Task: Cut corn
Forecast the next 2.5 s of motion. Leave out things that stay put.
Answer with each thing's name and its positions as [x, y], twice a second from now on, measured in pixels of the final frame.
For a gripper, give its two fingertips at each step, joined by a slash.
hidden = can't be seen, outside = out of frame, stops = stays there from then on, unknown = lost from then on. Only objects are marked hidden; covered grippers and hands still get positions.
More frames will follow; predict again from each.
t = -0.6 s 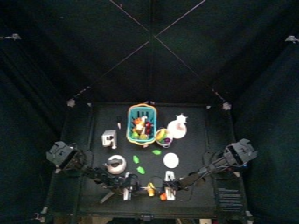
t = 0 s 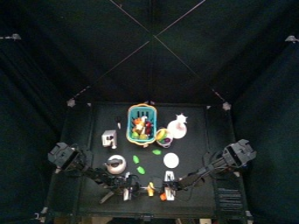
yellow corn tip half: [150, 186] [150, 185] [150, 174] [150, 165] stops
yellow corn base half: [150, 192] [150, 192] [154, 191] [158, 191] [159, 192] [160, 193]
small knife: [145, 188] [145, 188] [146, 183] [146, 180] stops
left gripper: [143, 189]/[143, 187] [142, 189]/[142, 186] [142, 185]/[142, 182] [142, 181]/[142, 179] stops
right gripper: [152, 188]/[152, 191] [151, 188]/[151, 190] [151, 184]/[151, 187] [151, 181]/[151, 184] stops

